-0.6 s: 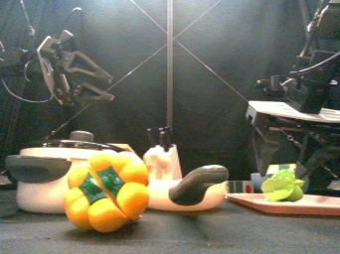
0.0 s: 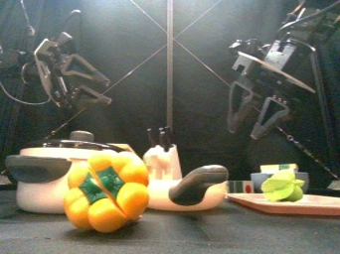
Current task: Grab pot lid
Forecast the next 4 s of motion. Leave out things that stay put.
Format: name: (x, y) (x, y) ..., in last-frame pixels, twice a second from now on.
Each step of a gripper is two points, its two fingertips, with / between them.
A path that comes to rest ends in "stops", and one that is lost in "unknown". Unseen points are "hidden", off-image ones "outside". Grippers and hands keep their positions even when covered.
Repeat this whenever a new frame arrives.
left gripper: (109, 83)/(110, 101) (93, 99)/(97, 107) (78, 115)/(83, 112) (70, 125)/(89, 134) (75, 134)/(92, 139) (79, 137)/(93, 141) (80, 138)/(93, 141) stops
right gripper: (232, 132)/(254, 138) (233, 142)/(254, 147) (233, 151)/(254, 155) (238, 155)/(259, 159) (240, 158)/(261, 161) stops

